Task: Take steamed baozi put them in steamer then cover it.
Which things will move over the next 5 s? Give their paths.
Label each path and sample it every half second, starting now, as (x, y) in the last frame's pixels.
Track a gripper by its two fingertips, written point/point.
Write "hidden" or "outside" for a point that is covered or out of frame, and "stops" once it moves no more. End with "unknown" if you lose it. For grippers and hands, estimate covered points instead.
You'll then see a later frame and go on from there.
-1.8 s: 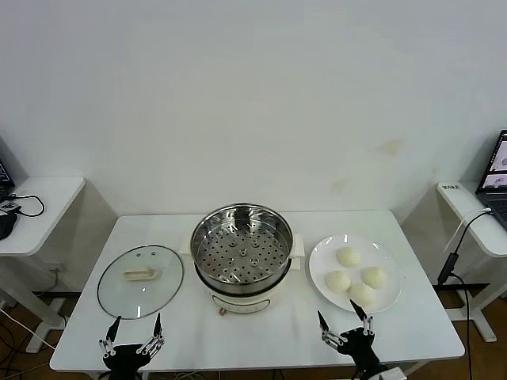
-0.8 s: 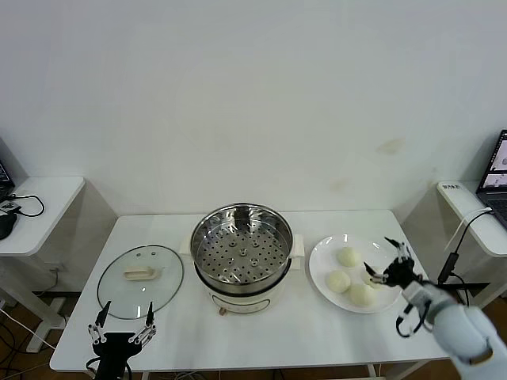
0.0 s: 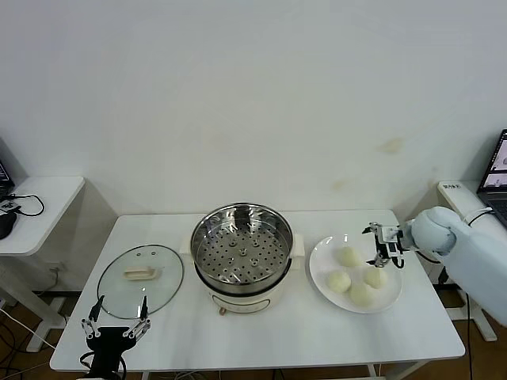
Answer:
white baozi: (349, 256) (349, 256) (347, 256) (348, 254) (350, 245) (339, 218) (309, 199) (281, 210) (253, 221) (242, 226) (243, 226)
robot's left gripper: (103, 297)/(144, 298) (98, 299)/(140, 300) (97, 298)/(139, 299) (98, 300)/(140, 300) (100, 297)/(142, 298) (104, 293)/(145, 294) (99, 291)/(141, 292) (96, 293)/(137, 294) stops
robot's right gripper: (364, 238)/(367, 265) (354, 242)/(358, 268) (351, 247)/(354, 268) (352, 249)/(354, 264) (354, 237)/(356, 252) (336, 200)/(339, 217) (281, 184)/(286, 201) (247, 207)/(258, 222) (238, 216)/(252, 227) (235, 217)/(254, 230) (241, 199)/(262, 220)

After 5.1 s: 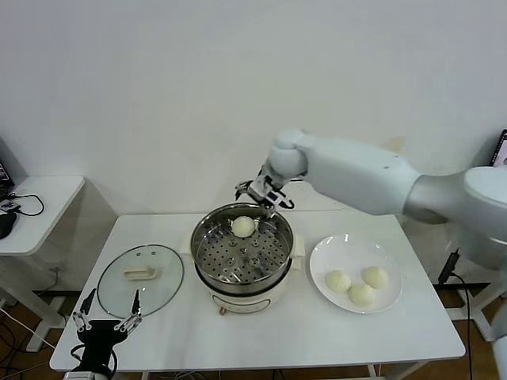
white baozi: (338, 281) (338, 281) (338, 281) (338, 281) (338, 281) (337, 279) (341, 269) (317, 232) (274, 213) (232, 235) (216, 245)
robot's right gripper: (250, 196)/(270, 218) (315, 207)/(327, 235) (343, 245)/(353, 274) (343, 265)/(351, 293) (337, 268)/(344, 294) (334, 271)/(340, 291) (342, 255)/(347, 274) (321, 209)/(326, 229) (264, 208)/(269, 230) (229, 229)/(231, 250) (217, 235)/(218, 257)

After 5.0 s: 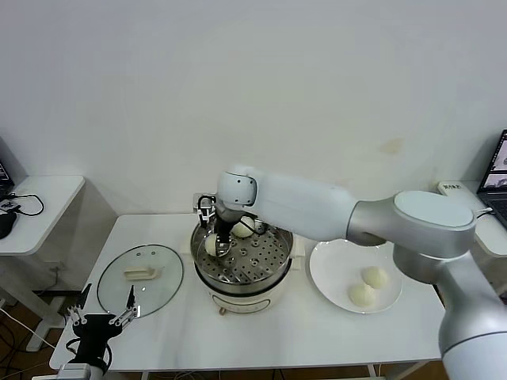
white baozi: (362, 294) (362, 294) (362, 294) (362, 294) (362, 294) (362, 294) (362, 293) (360, 279) (347, 234) (297, 216) (253, 230)
robot's left gripper: (91, 285)/(132, 286) (91, 285)/(132, 287) (97, 285)/(137, 287) (102, 286)/(142, 289) (101, 291)/(141, 293) (99, 292)/(140, 294) (100, 291)/(140, 293) (100, 289)/(140, 291) (100, 286)/(141, 289) (95, 289)/(135, 291) (88, 291)/(129, 291)
robot's right gripper: (217, 235)/(218, 257) (230, 225)/(233, 252) (288, 216)/(296, 244) (350, 244)/(360, 273) (366, 272)/(377, 301) (362, 282)/(372, 309) (358, 285)/(365, 306) (362, 272)/(367, 291) (346, 221)/(350, 241) (288, 198)/(295, 218) (242, 226)/(256, 243)

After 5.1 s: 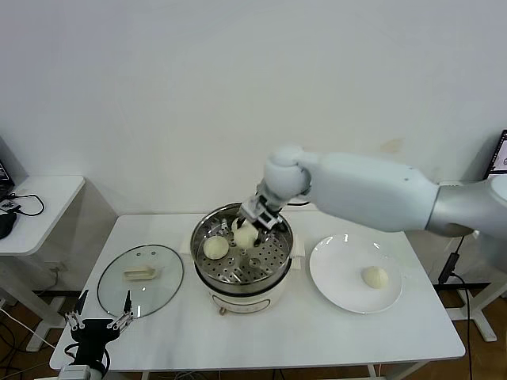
white baozi: (246, 236) (242, 260) (241, 268) stops
white baozi: (375, 276) (375, 276) (375, 276) (375, 276) (375, 276) (375, 276) (375, 276) (375, 276) (376, 271) (353, 256) (313, 235)
robot's left gripper: (87, 291)/(128, 291) (88, 291)/(129, 291) (88, 291)/(129, 291) (87, 287)/(129, 288) (96, 282)/(136, 284) (100, 285)/(140, 287) (97, 286)/(137, 289) (96, 287)/(136, 289) (96, 287)/(136, 289) (99, 285)/(139, 287) (99, 282)/(139, 285)
robot's right gripper: (238, 233)/(253, 249) (232, 257)/(251, 268) (228, 263)/(254, 276) (245, 234)/(272, 253) (310, 219)/(327, 246) (366, 242)/(378, 270) (378, 258)/(387, 284) (375, 267)/(382, 291) (375, 267)/(380, 285) (367, 241)/(371, 260) (321, 199)/(326, 220)

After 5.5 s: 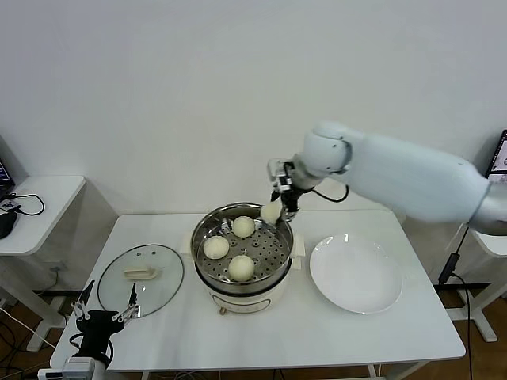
white baozi: (273, 213) (266, 231) (266, 242) (267, 246) stops
robot's left gripper: (94, 282)/(134, 284) (93, 281)/(134, 283) (93, 281)/(134, 283) (94, 281)/(134, 283) (94, 280)/(135, 282) (97, 280)/(136, 282) (94, 277)/(133, 280) (89, 267)/(119, 282) (113, 271)/(127, 290) (126, 260)/(135, 279) (128, 253)/(135, 272)
robot's right gripper: (273, 205)/(277, 226) (267, 224)/(269, 245) (268, 234)/(270, 255) (269, 230)/(271, 257) (273, 216)/(275, 245) (289, 195)/(279, 225) (327, 177)/(301, 197) (405, 220)/(371, 226) (438, 261)/(402, 260) (442, 280)/(405, 278) (443, 287)/(406, 284)

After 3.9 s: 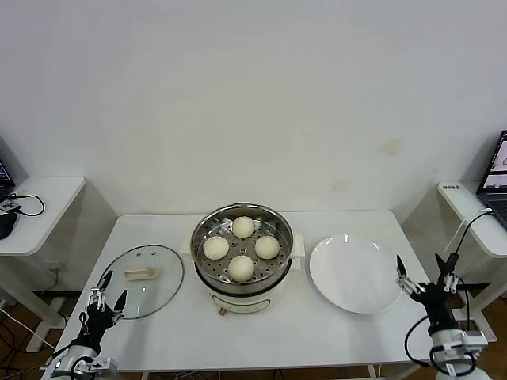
glass lid with cream handle: (140, 282) (140, 282) (140, 282) (140, 282) (140, 282) (136, 279) (118, 273) (105, 251) (149, 237) (198, 236) (226, 239)
robot's left gripper: (109, 271)/(125, 290) (125, 262)/(134, 281) (129, 255)/(136, 274) (129, 247)/(135, 266) (130, 244)/(135, 261) (133, 250)/(134, 256) (113, 246)/(115, 248) (85, 219)/(87, 222) (134, 203)/(136, 206) (191, 201)/(191, 203) (223, 204)/(223, 207)
robot's right gripper: (435, 255)/(399, 255) (442, 277)/(405, 275) (443, 286)/(407, 283) (440, 291)/(404, 288) (436, 293)/(401, 290) (432, 292)/(397, 290) (423, 288)/(388, 288) (411, 286)/(377, 288) (405, 287)/(371, 290) (392, 289)/(359, 295) (388, 292)/(355, 298)

